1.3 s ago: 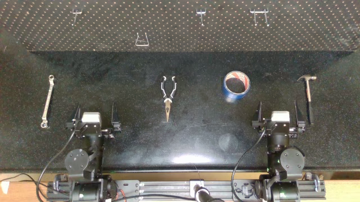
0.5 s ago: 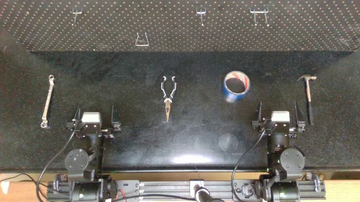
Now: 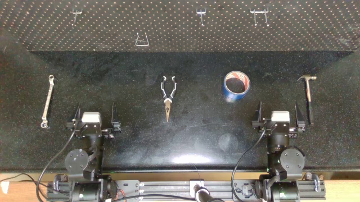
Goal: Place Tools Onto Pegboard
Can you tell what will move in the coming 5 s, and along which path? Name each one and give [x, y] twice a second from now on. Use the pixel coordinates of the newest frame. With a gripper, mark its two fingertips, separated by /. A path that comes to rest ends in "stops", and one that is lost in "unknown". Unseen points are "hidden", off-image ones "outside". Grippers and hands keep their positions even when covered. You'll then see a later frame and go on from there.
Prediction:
left gripper: [79, 104]/[114, 102] [59, 103]/[92, 101] [39, 103]/[71, 100] [24, 101]/[53, 98] [29, 100]/[55, 98] [33, 99]/[56, 98] [37, 98]/[59, 98] [39, 98]/[59, 98] [39, 98]/[58, 98] [41, 98]/[54, 98] [44, 98]/[49, 98]

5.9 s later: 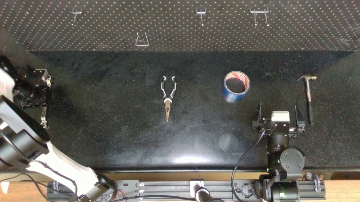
silver ring wrench: [46, 102] [34, 90] [23, 78] [28, 69] [46, 61] [63, 53] [72, 54] [74, 60] [74, 59] [75, 58] [75, 56]
left gripper: [44, 98]/[49, 98] [32, 87]/[37, 87] [21, 77]/[25, 76] [26, 67]/[31, 67] [44, 59]/[48, 59] [61, 51]/[66, 50] [70, 52]/[74, 51] [72, 58]/[76, 56] [71, 57]/[76, 56] [72, 55]/[77, 54] [72, 53]/[77, 52]

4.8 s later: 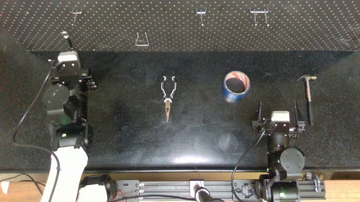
silver ring wrench: [76, 57] [75, 54] [79, 54] [83, 48] [83, 47] [82, 47] [82, 46] [81, 46] [82, 45] [83, 43] [83, 40]
left gripper: [73, 54]/[78, 53] [71, 53]/[76, 51] [76, 53]/[80, 51] [79, 46]/[84, 45] [79, 46]/[84, 44] [79, 45]/[83, 44] [78, 45]/[83, 43] [78, 44]/[82, 42] [78, 43]/[83, 42] [79, 41]/[84, 40] [79, 39]/[83, 38]

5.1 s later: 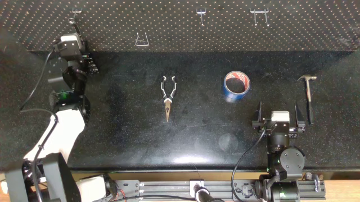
silver ring wrench: [83, 40] [87, 37] [88, 30] stops
left gripper: [79, 38]/[83, 37] [66, 40]/[99, 38] [61, 36]/[94, 33] [57, 51]/[90, 46] [68, 81]/[98, 71] [103, 87]/[132, 81] [144, 87]/[173, 87] [156, 88]/[183, 88] [156, 88]/[180, 88] [157, 87]/[180, 87] [159, 87]/[182, 87]

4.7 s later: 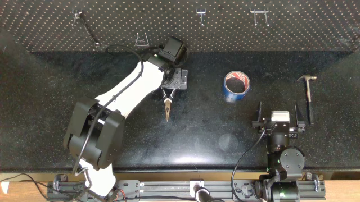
needle-nose pliers: [168, 97] [168, 97] [168, 97] [168, 97] [168, 97] [169, 97] [169, 97] [169, 97] [169, 97] [157, 81] [145, 56]
left gripper: [159, 86]/[182, 86] [159, 87]/[181, 88] [159, 87]/[181, 88] [159, 88]/[181, 88] [160, 88]/[180, 88] [161, 88]/[176, 88] [161, 88]/[176, 88] [161, 88]/[176, 88] [161, 88]/[176, 88] [149, 71]/[161, 73] [136, 45]/[147, 48]

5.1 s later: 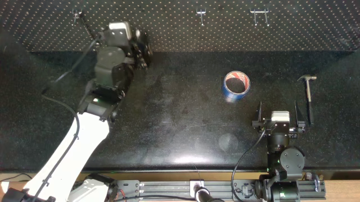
needle-nose pliers: [142, 43] [137, 36] [134, 32] [136, 32] [137, 33] [139, 34] [139, 34] [140, 35] [143, 38] stops
left gripper: [133, 32]/[145, 34] [128, 26]/[140, 27] [126, 23]/[138, 22] [128, 23]/[139, 23] [129, 24]/[140, 24] [130, 25]/[142, 24] [131, 25]/[143, 24] [124, 25]/[150, 22] [125, 45]/[152, 44] [107, 55]/[138, 53] [95, 74]/[127, 73]

